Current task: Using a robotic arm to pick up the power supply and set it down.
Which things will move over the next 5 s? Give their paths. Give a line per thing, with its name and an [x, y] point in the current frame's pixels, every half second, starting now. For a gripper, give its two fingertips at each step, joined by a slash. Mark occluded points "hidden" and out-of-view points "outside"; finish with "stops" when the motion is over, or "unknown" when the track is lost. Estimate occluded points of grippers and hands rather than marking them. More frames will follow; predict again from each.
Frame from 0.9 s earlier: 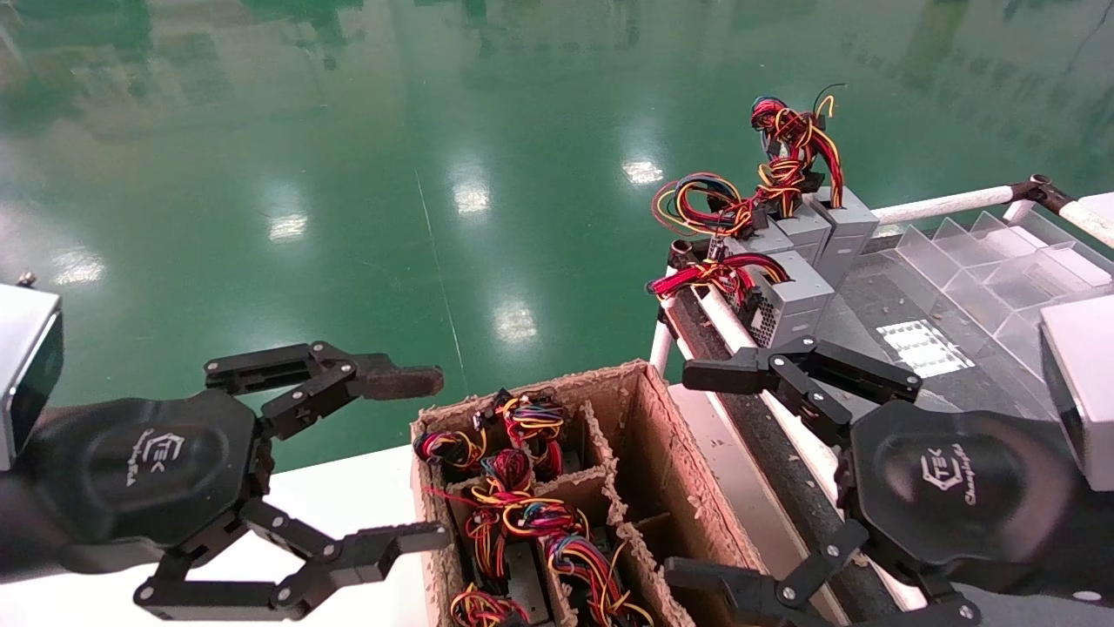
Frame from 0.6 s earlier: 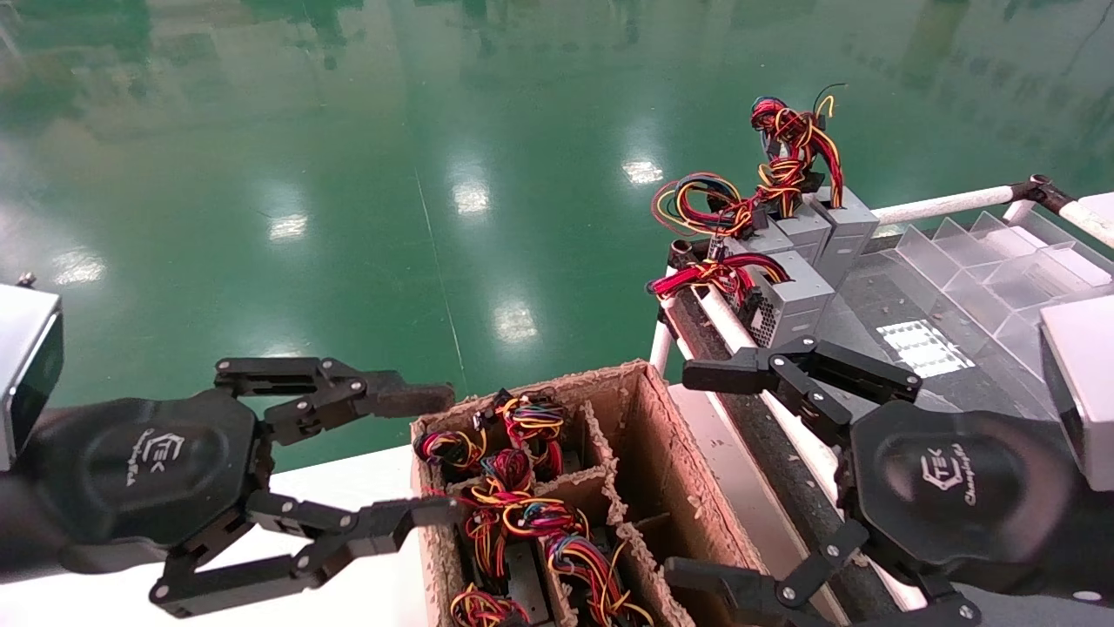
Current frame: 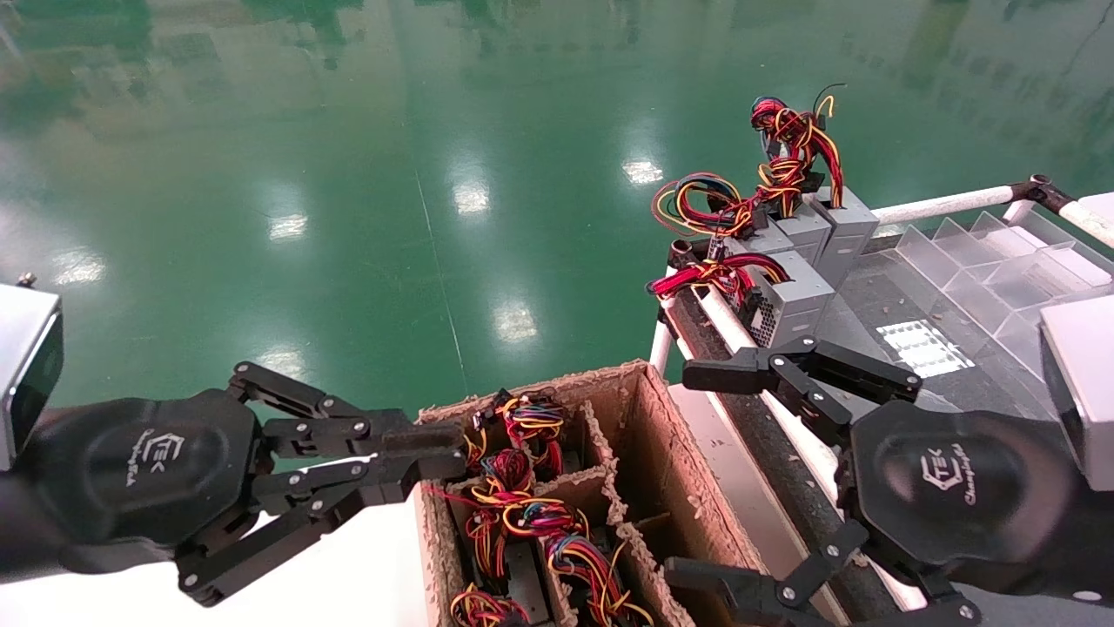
grey power supply with cable bundle: [595, 603] [595, 603] [595, 603] [595, 603] [595, 603] [596, 603] [599, 603] [612, 598] [660, 520] [766, 331] [888, 317]
robot's left gripper: [394, 497]/[394, 467] [395, 486]/[395, 476] [394, 499]/[393, 465] [383, 534]/[384, 437] [366, 565]/[369, 418] [361, 572]/[365, 413] stops
robot's right gripper: [647, 529]/[660, 390] [647, 529]/[660, 390] [627, 541]/[643, 424] [574, 593]/[592, 498] [550, 611]/[567, 532] [541, 588]/[554, 541] [551, 568]/[555, 554] [561, 543]/[562, 537] [618, 407]/[620, 401] [785, 195]/[788, 190] [908, 156]/[912, 152]

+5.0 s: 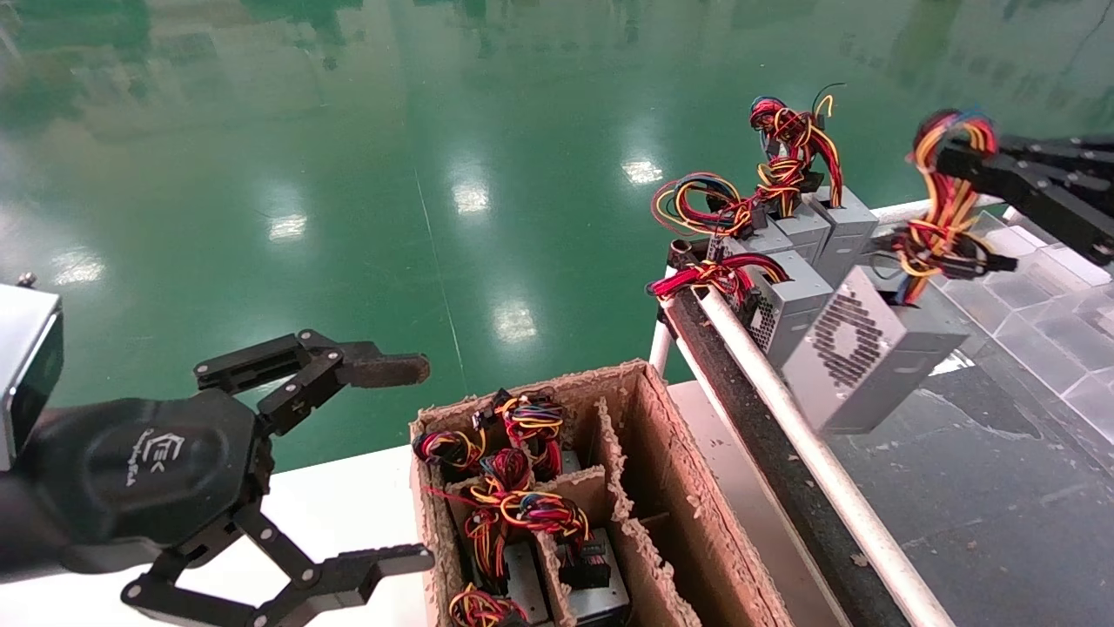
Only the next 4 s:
grey power supply with cable bundle: [888, 317] [923, 294] [875, 283] [840, 275] [826, 271] stops
robot's right gripper: [908, 156]/[912, 152] [925, 163]/[930, 159] [863, 165]/[867, 161] [826, 146]/[830, 143] [816, 150]/[824, 144] [834, 112]/[862, 93] [816, 120]/[867, 82] [770, 181]/[821, 123] [708, 299]/[745, 217]

